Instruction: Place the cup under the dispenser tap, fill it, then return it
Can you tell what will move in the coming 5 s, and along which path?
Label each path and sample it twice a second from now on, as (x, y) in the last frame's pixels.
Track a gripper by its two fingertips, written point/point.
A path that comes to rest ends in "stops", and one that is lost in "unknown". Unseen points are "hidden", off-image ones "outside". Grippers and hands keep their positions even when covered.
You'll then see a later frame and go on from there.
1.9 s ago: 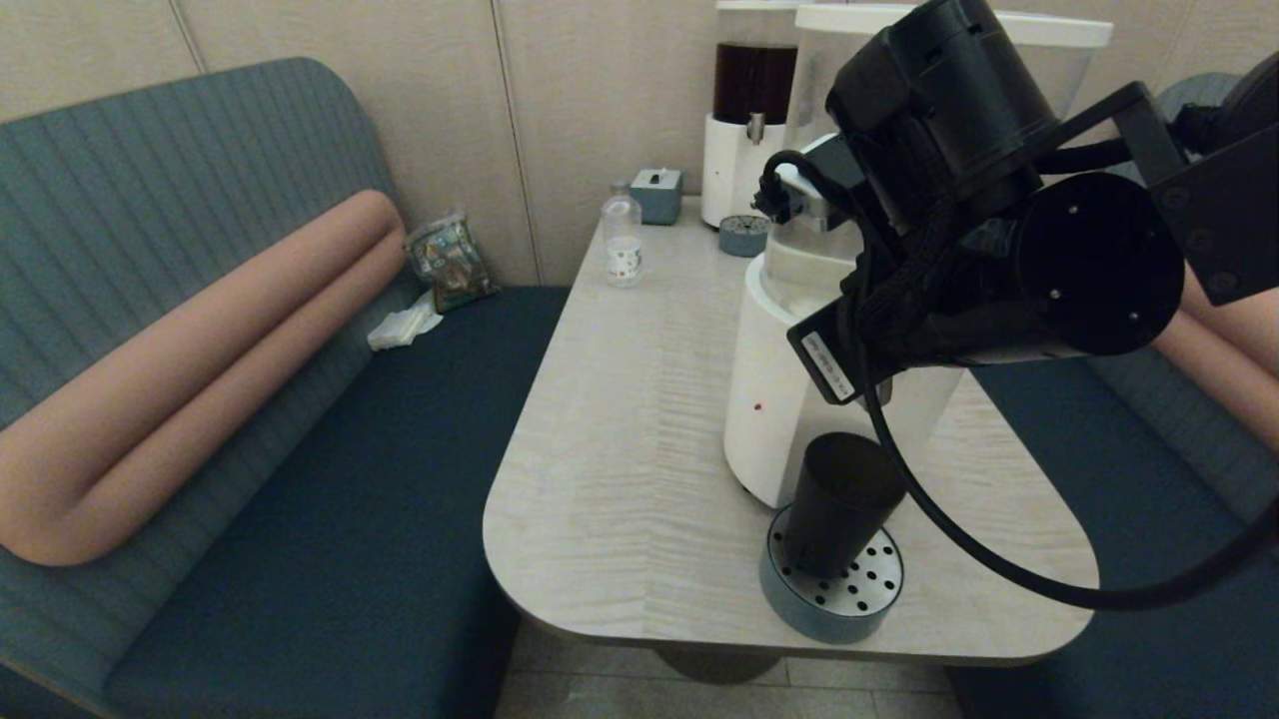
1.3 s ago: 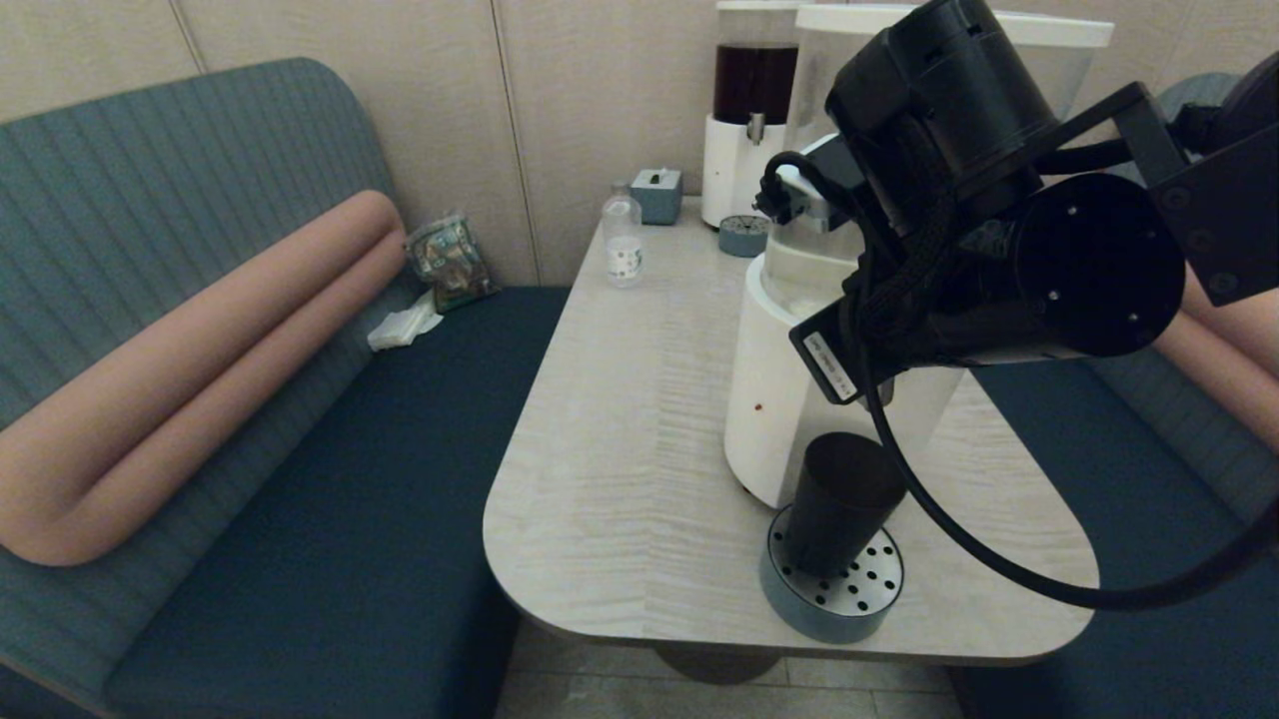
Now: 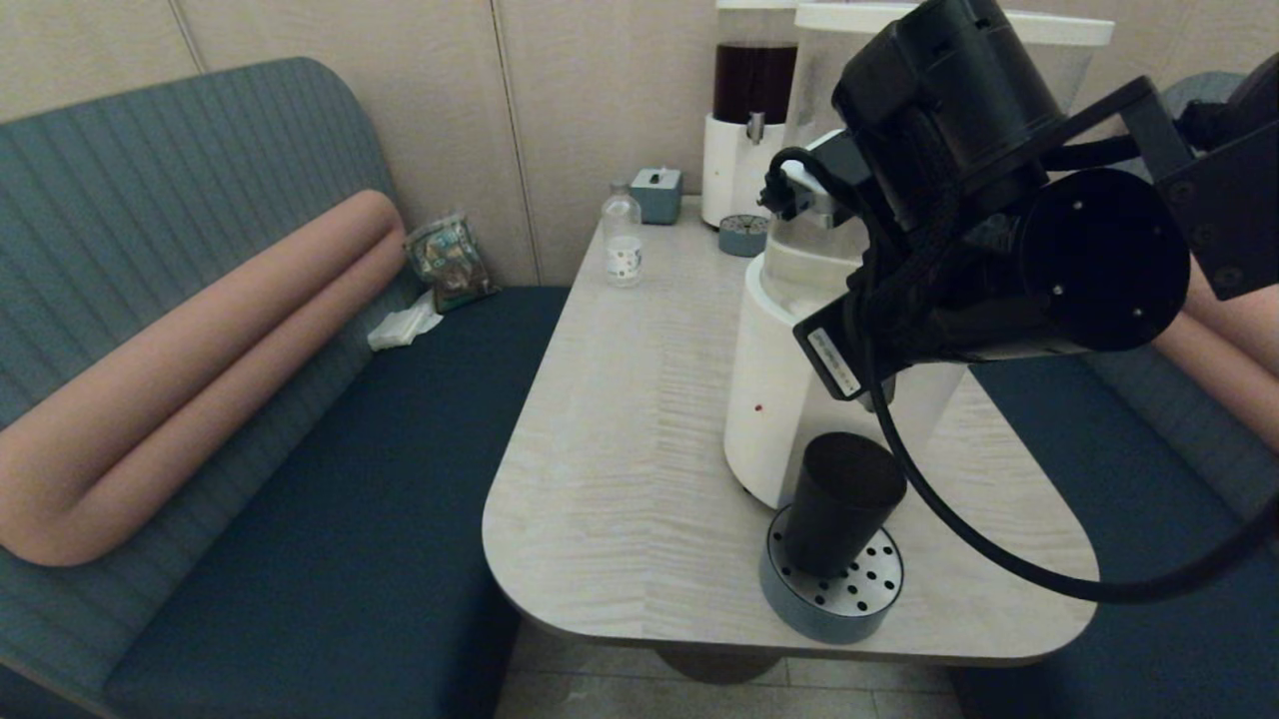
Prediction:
robot's right gripper: (845, 315)/(848, 313) (827, 281)/(830, 280) (868, 225)/(871, 224) (1174, 121)/(1178, 120) outside outside outside outside outside outside outside

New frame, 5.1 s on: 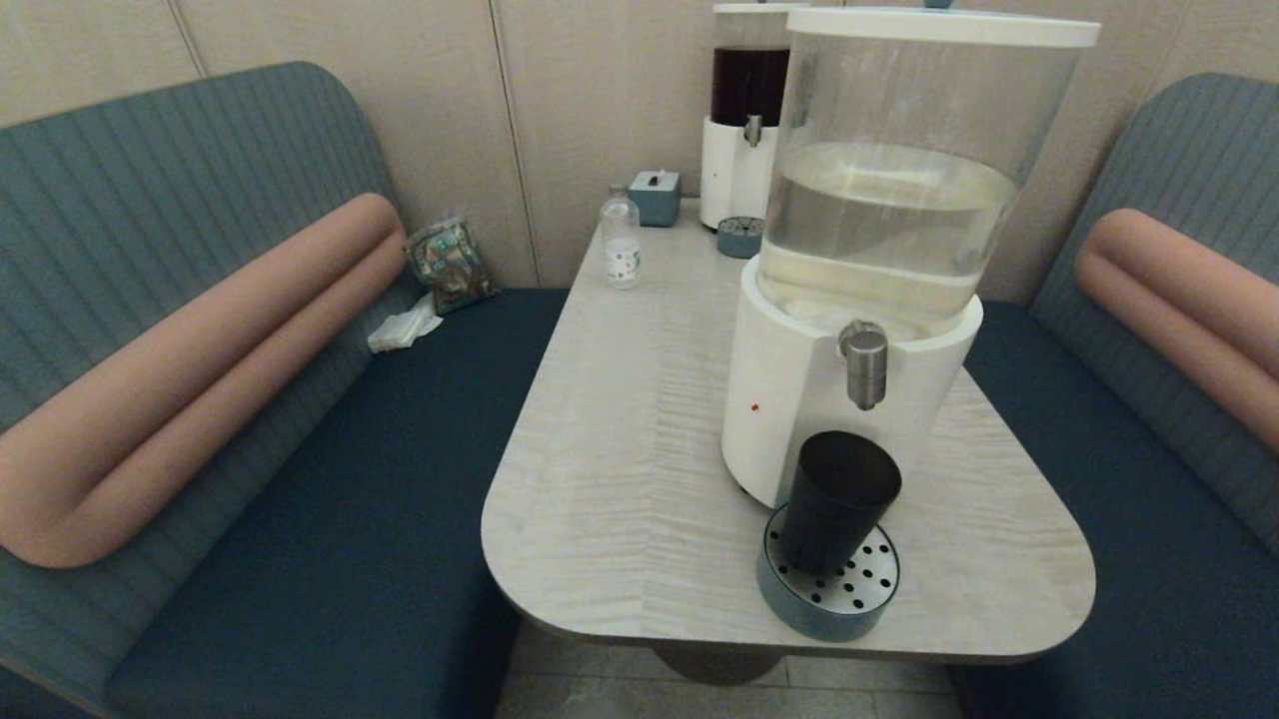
robot's left gripper: outside outside outside (278, 378)/(280, 379) (492, 473)/(492, 475) (570, 527)/(570, 529) (586, 484)/(593, 539) (653, 484)/(674, 575) (709, 499)/(743, 599) (758, 479)/(810, 568) (774, 480)/(831, 569)

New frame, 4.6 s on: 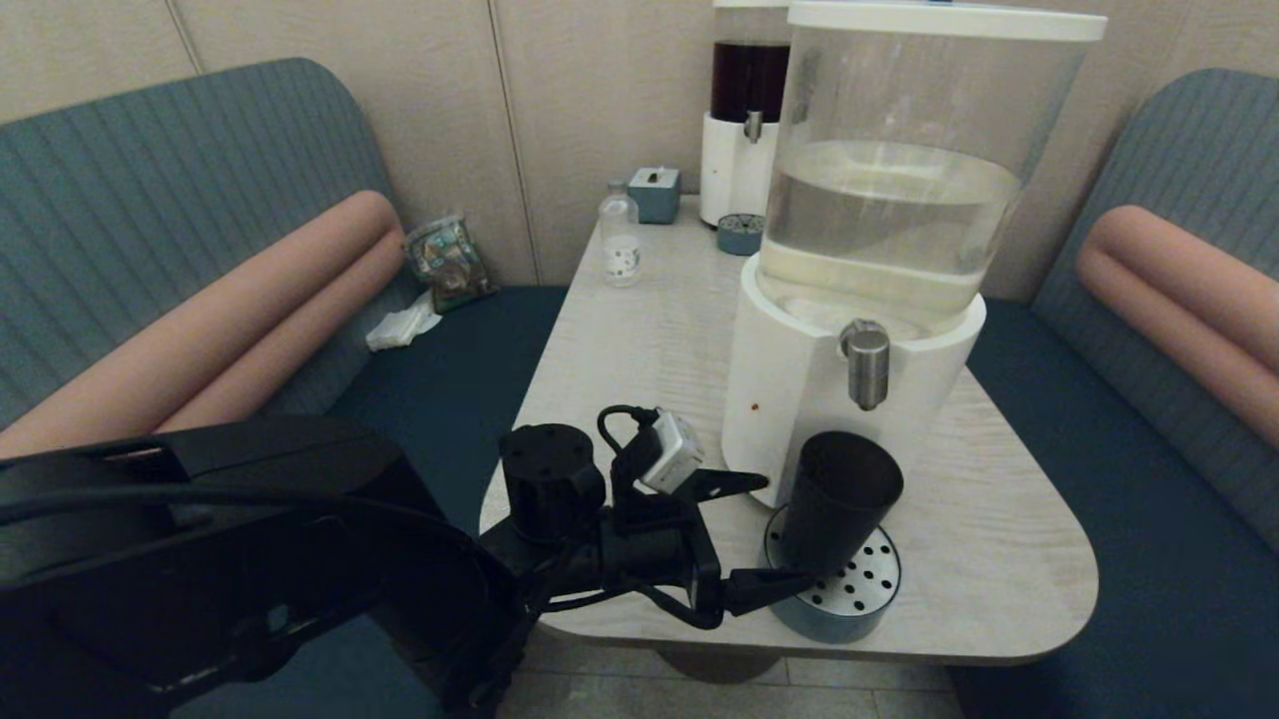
black plastic cup: (841, 503) (841, 503) (841, 503) (841, 503) (839, 502) (837, 499) (825, 494) (750, 464) (676, 435) (609, 406) (558, 379)
robot's left gripper: (762, 479)/(815, 568) (781, 477)/(838, 565) (809, 469)/(874, 553) (816, 462)/(885, 543) (821, 461)/(884, 532) (835, 473)/(877, 520) (841, 478)/(885, 527) (809, 479)/(854, 526) (721, 445)/(759, 481) (603, 383)/(638, 405) (556, 362)/(589, 377)

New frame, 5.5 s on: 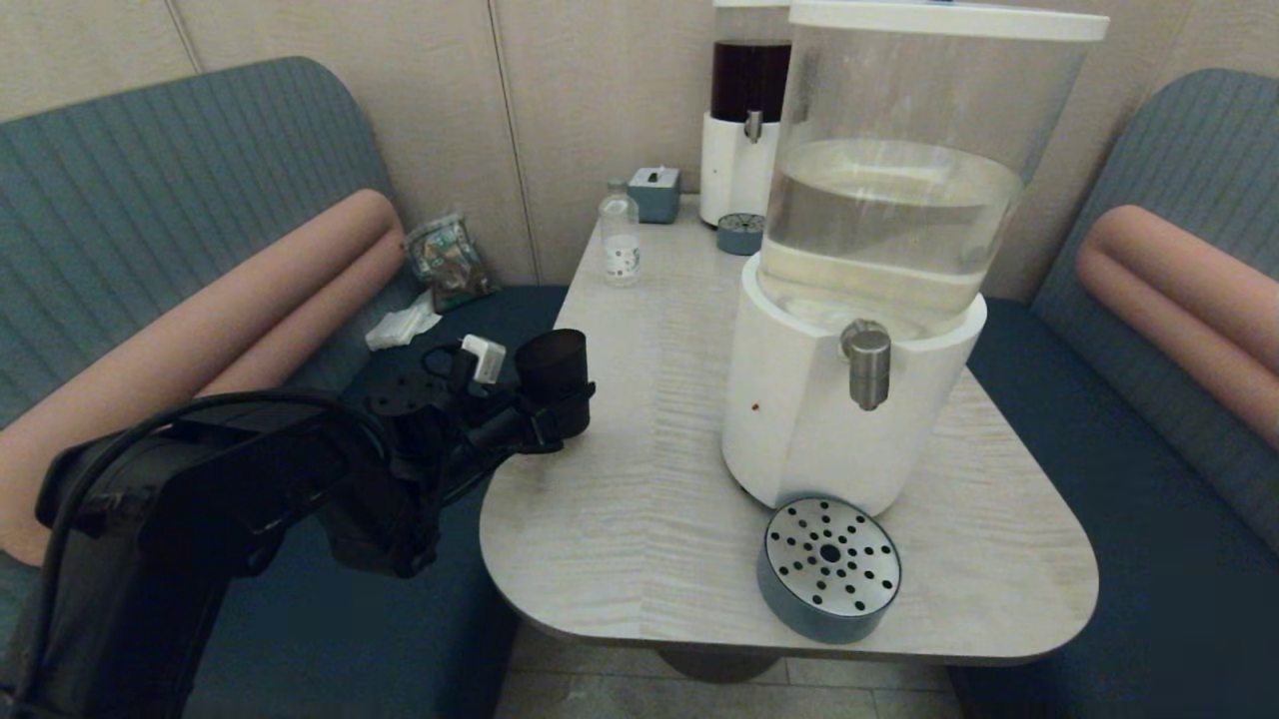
robot's left gripper: (558, 370)/(589, 384) (559, 377)/(591, 392) (552, 376)/(598, 397) (540, 397)/(592, 419) (510, 436)/(568, 461) (429, 438)/(502, 469) (242, 404)/(317, 420) (37, 368)/(39, 368) outside stops

